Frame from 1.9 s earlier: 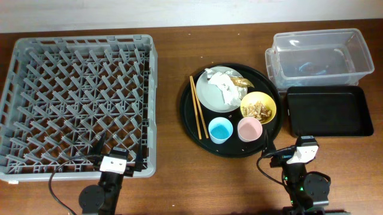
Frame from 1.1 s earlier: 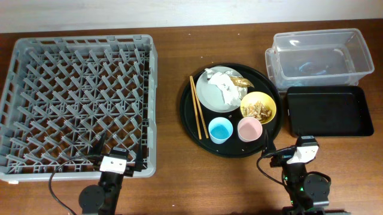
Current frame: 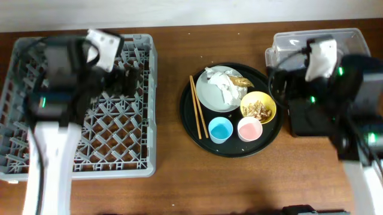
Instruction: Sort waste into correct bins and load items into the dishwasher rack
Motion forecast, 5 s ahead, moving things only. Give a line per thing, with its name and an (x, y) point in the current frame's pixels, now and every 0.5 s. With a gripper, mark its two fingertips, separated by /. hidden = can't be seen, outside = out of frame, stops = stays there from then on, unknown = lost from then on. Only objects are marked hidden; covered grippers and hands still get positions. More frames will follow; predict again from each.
crumpled white napkin: (225, 85) (225, 85) (246, 75) (280, 58) (315, 41) (295, 65) stops
gold wrapper: (229, 81) hidden hidden hidden (226, 81) (225, 81) (223, 83) (220, 84) (223, 93) (248, 86) (278, 75)
robot's left gripper: (104, 61)/(138, 72) (120, 60)/(150, 67) (119, 63)/(149, 70) (119, 63)/(149, 70) (119, 63)/(149, 70) (119, 63)/(149, 70) (118, 65)/(148, 72) stops
robot's right gripper: (267, 68)/(302, 61) (218, 79)/(244, 70) (223, 95)/(236, 89) (231, 62)/(231, 62) (319, 32)/(319, 32) (288, 33)/(312, 42) (221, 71)/(235, 79) (226, 84)/(226, 85) (218, 81)/(235, 88) (282, 28)/(282, 28) (296, 34)/(316, 45)

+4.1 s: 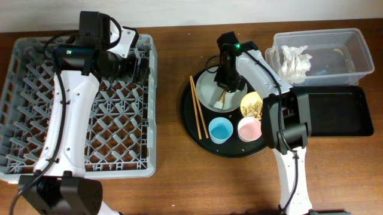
gold wrapper: (223, 94) (254, 83) (284, 72) (315, 62) hidden hidden hidden (315, 62) stops
yellow bowl: (258, 108) (258, 108) (258, 108) (258, 108) (277, 96) (295, 84) (308, 85) (322, 96) (340, 91) (332, 83) (307, 72)
food scraps: (257, 111) (257, 111) (257, 111) (257, 111) (276, 99) (296, 87) (312, 89) (324, 111) (335, 120) stops
robot's right gripper: (224, 87)/(228, 89) (314, 28)/(316, 29) (294, 36)/(315, 46) (238, 91)/(250, 92) (245, 107)/(245, 107) (258, 75)/(258, 75) (304, 75)/(304, 75) (322, 91)/(322, 91) (347, 86)/(347, 86) (350, 81)/(350, 81) (322, 72)/(322, 72)

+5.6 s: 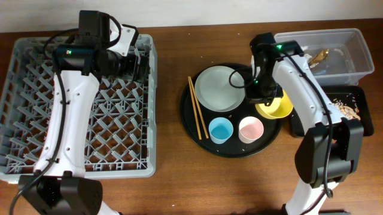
yellow bowl: (274, 103) (265, 107) stops
wooden chopstick: (194, 108) (194, 108) (194, 108) (194, 108) (194, 108) (194, 108) hidden (186, 98) (160, 85) (146, 88) hidden
robot's left gripper: (117, 64)/(147, 71) (118, 64)/(148, 71) (131, 68)/(160, 72) (173, 96)/(199, 98) (192, 111)/(205, 110) (194, 115)/(204, 114) (200, 117)/(201, 117) (192, 113)/(192, 113) (157, 88)/(157, 88) (140, 89)/(145, 89) (153, 91)/(173, 92)
robot's right gripper: (256, 102)/(256, 102) (248, 109)/(251, 108) (244, 76)/(270, 75) (259, 70)/(288, 72) stops

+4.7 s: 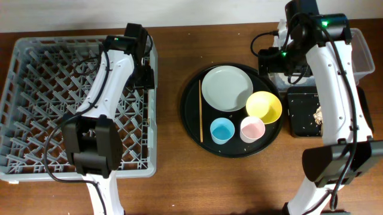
yellow bowl: (264, 107) (264, 107) (264, 107) (264, 107) (264, 108) (264, 108) (264, 108) (264, 108) (264, 108) (262, 105) (260, 101)
wooden chopstick: (200, 111) (200, 111) (200, 111) (200, 111) (201, 111) (180, 90) (147, 82) (144, 89) stops
blue cup: (222, 131) (222, 131) (224, 131) (222, 131) (223, 132) (223, 132) (223, 132) (223, 132) (223, 132) (226, 133) (229, 134)
grey plate: (227, 88) (227, 88) (227, 88) (227, 88) (228, 89) (228, 90) (228, 90) (228, 90) (228, 90) (224, 91) (219, 92)
robot's left gripper: (126, 89)/(148, 88) (174, 92)/(190, 94) (201, 115)/(211, 117) (198, 117)/(205, 118) (201, 118)/(201, 118) (175, 94)/(175, 94) (140, 84)/(140, 84) (133, 81)/(151, 81) (206, 68)/(223, 76) (210, 91)/(223, 97) (198, 105)/(210, 111)
robot's right gripper: (259, 72)/(289, 73) (259, 72)/(289, 73) (259, 73)/(289, 73) (259, 73)/(289, 74) (260, 77)/(290, 77) (260, 76)/(290, 77) (260, 73)/(289, 74) (261, 69)/(291, 70) (309, 62)/(336, 75) stops

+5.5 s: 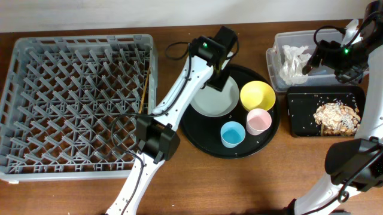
pink cup: (259, 121) (259, 121) (259, 121) (259, 121) (259, 119) (252, 53) (217, 44) (207, 43) (205, 43) (202, 43) (198, 43)
robot's left gripper: (206, 81)/(220, 87) (227, 100)/(240, 108) (205, 82)/(220, 86) (187, 74)/(201, 75) (188, 74)/(202, 75) (187, 49)/(195, 45) (211, 48)/(210, 44) (212, 47)/(211, 44) (207, 45)/(205, 41) (205, 42)/(203, 39) (204, 41)/(203, 40)
robot's right gripper: (308, 64)/(335, 76) (308, 64)/(335, 76) (265, 100)/(284, 104) (266, 116)/(276, 117) (269, 119)/(270, 119) (266, 55)/(266, 55) (225, 40)/(225, 40) (221, 44)/(221, 44) (218, 44)/(219, 44) (218, 46)/(218, 46) (215, 48)/(219, 44)

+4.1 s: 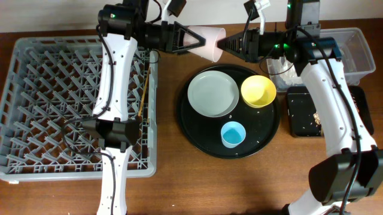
pink cup: (205, 43) (201, 43) (197, 42) (171, 48) (129, 57) (133, 69) (133, 76) (133, 81) stops
blue cup: (233, 134) (233, 134) (233, 134) (233, 134) (233, 134) (233, 134) (233, 134) (233, 134) (233, 134) (233, 134) (232, 99)
robot's left gripper: (206, 44)/(204, 41) (205, 42)/(203, 39) (203, 41)/(202, 39) (143, 45)/(160, 45) (117, 50)/(135, 52) (123, 64)/(140, 66) (122, 72)/(143, 73) (125, 62)/(145, 64) (188, 93)/(206, 100) (182, 91)/(201, 95) (178, 88)/(197, 91)
robot's right gripper: (218, 44)/(218, 44) (217, 46)/(218, 46) (218, 47)/(224, 43) (251, 57)/(271, 63) (246, 65)/(270, 69) (246, 66)/(270, 70) (246, 67)/(270, 70) (247, 67)/(271, 71) (255, 76)/(282, 79) (241, 121)/(256, 122) (242, 130)/(242, 130)

